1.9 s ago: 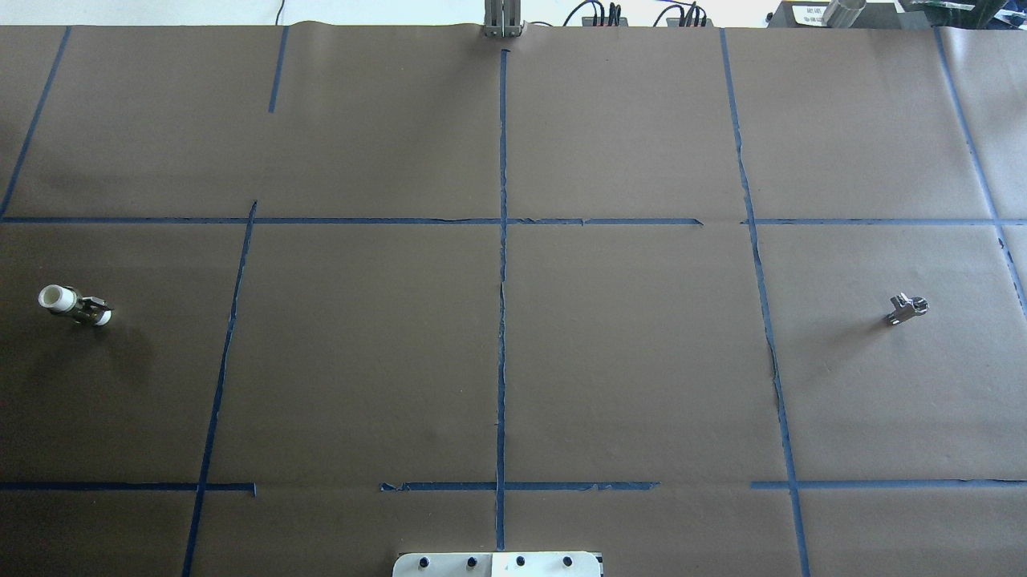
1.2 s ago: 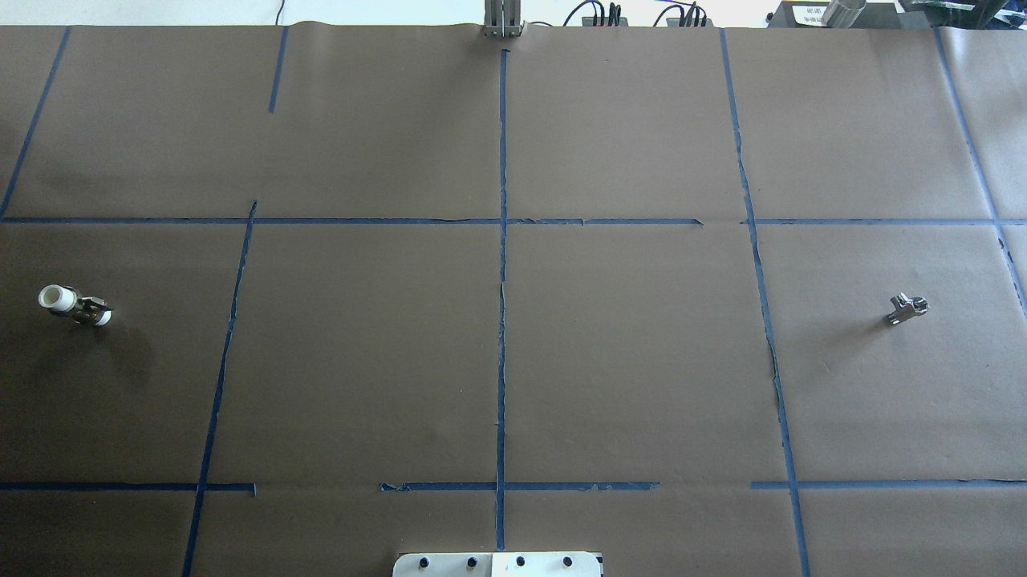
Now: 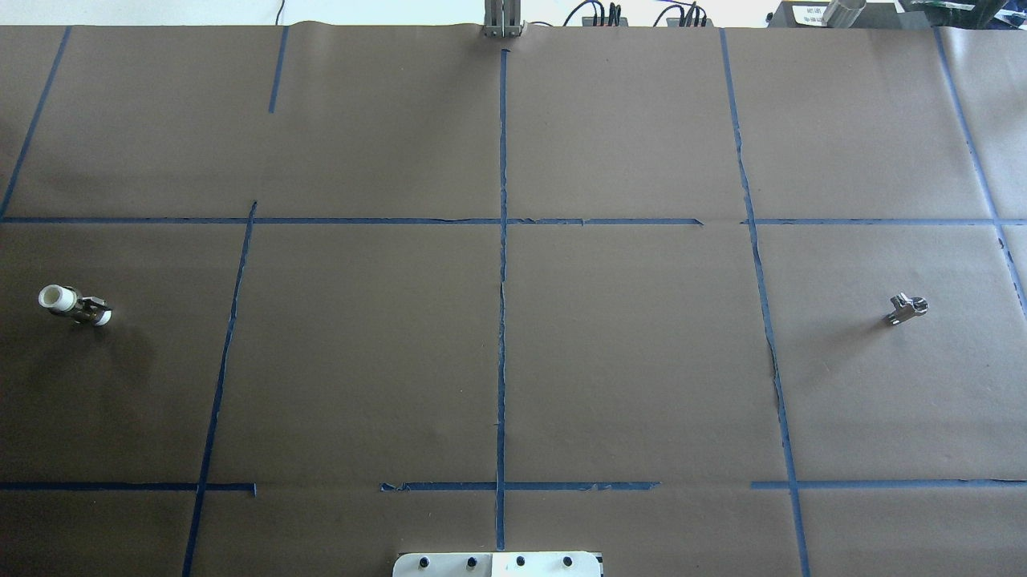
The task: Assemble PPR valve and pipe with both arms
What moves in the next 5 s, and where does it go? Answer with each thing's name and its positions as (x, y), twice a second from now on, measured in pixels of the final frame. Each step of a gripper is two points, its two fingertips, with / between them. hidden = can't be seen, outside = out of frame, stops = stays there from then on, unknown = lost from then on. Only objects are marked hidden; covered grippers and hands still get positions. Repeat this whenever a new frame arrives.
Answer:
white PPR pipe with valve: (75, 306) (75, 306) (75, 306) (78, 305) (103, 295) (204, 279) (363, 295) (487, 307) (499, 305) stops
robot's left gripper: outside (12, 275)/(70, 285) (27, 284)/(85, 294) (54, 289)/(76, 293) (69, 276)/(92, 280) (192, 262)/(216, 262) (372, 296)/(398, 291) (479, 297)/(502, 289) (485, 297)/(507, 289) (483, 299)/(506, 290) (467, 303)/(527, 283)

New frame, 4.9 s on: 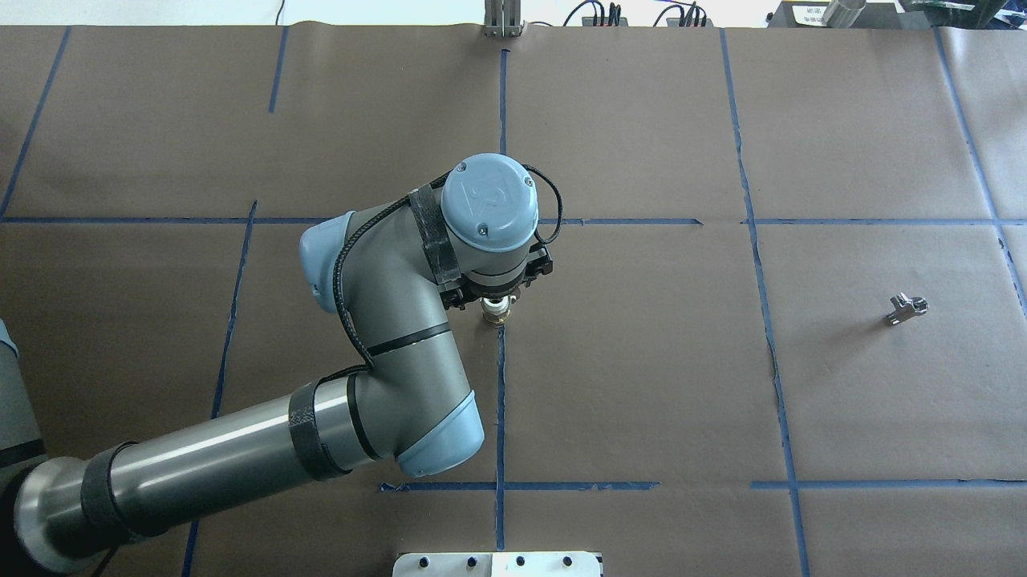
robot's left gripper: (469, 302)/(523, 284) (424, 301)/(491, 292) (287, 256)/(354, 269) (65, 208)/(126, 236) outside outside stops
robot's right gripper: outside outside outside outside outside outside (979, 282)/outside (909, 309)/(964, 303) (877, 316)/(931, 306) stops

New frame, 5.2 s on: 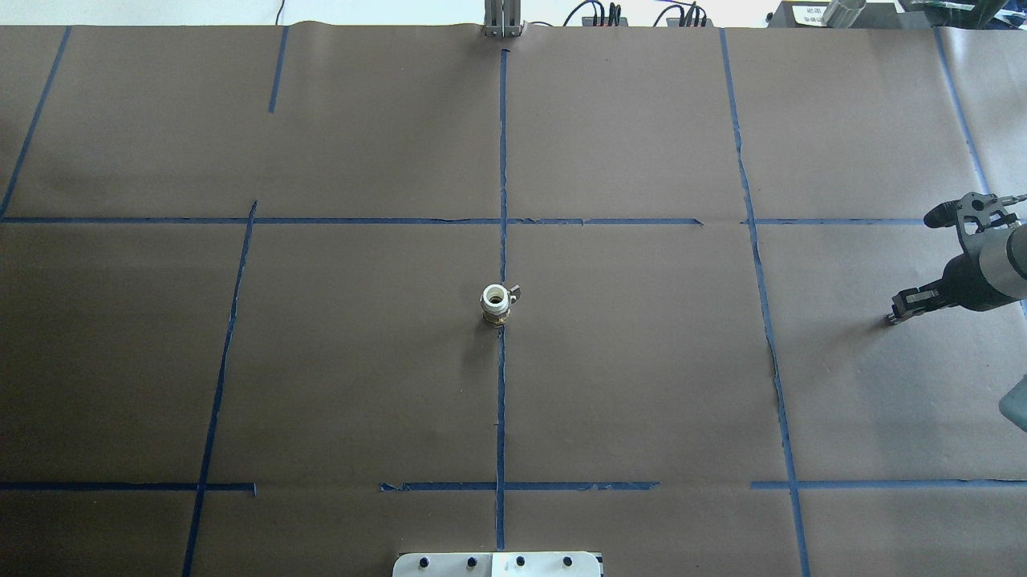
small chrome valve fitting: (907, 309) (875, 286) (780, 256) (641, 244) (529, 249) (489, 267) (493, 285) (494, 288) stops
robot's right gripper: (886, 317)/(906, 313) (866, 300)/(882, 297) (774, 251)/(792, 249) (623, 246)/(643, 248) (509, 247)/(529, 249) (473, 268)/(493, 265) (477, 286)/(495, 279) (479, 288)/(498, 281) (482, 292)/(501, 286) (479, 300)/(497, 293) (480, 302)/(498, 296)

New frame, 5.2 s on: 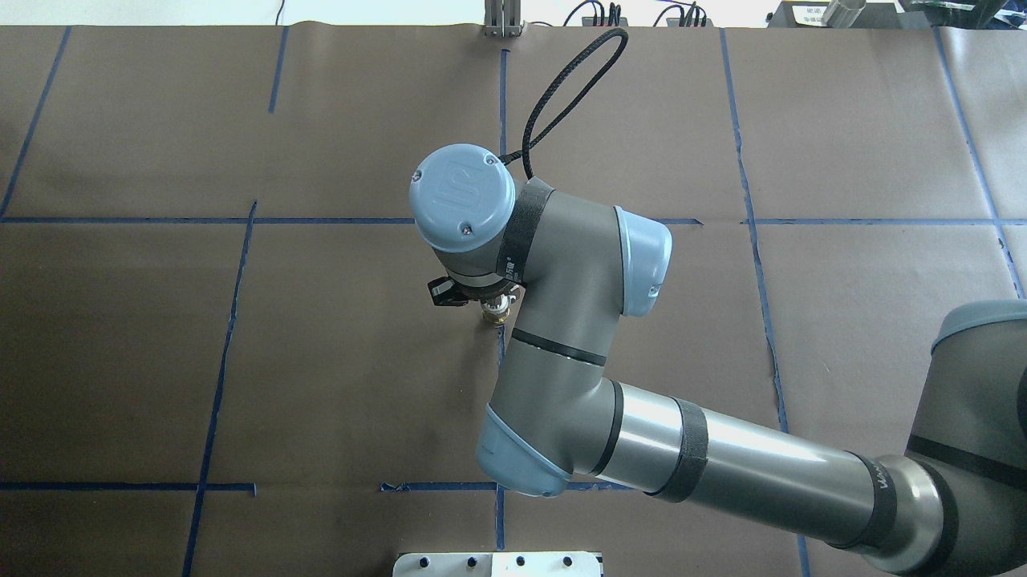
robot's right gripper: (480, 301)/(498, 294) (481, 299)/(499, 292) (481, 297)/(499, 290) (480, 295)/(498, 288) (481, 296)/(500, 289) (481, 298)/(499, 290) (479, 299)/(500, 291) (459, 303)/(519, 279) (489, 247)/(555, 233) (616, 152)/(680, 143) (831, 129)/(883, 104)

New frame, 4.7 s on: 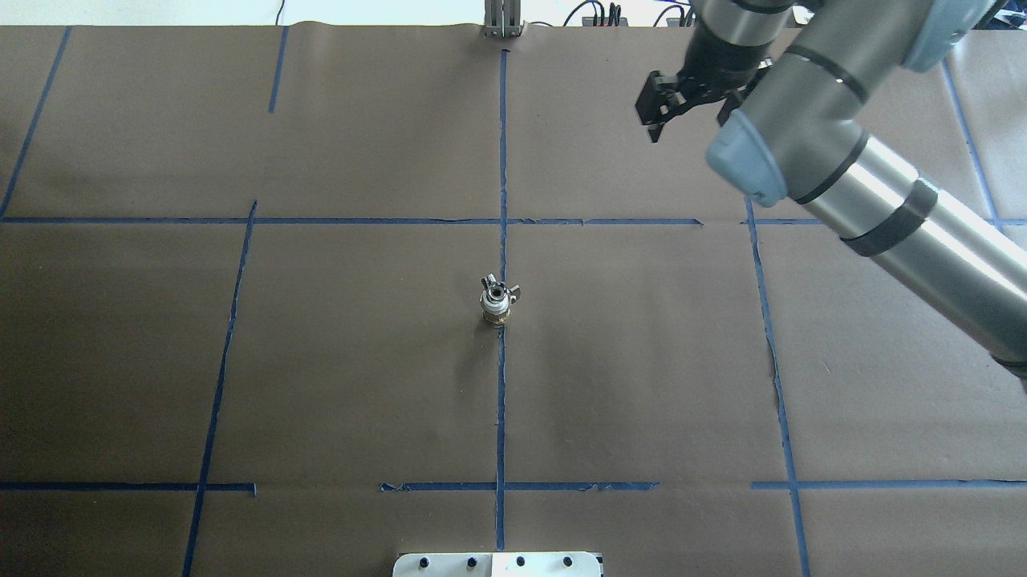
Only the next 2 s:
robot's right gripper: (710, 135)/(769, 119) (934, 135)/(981, 106) outside outside outside

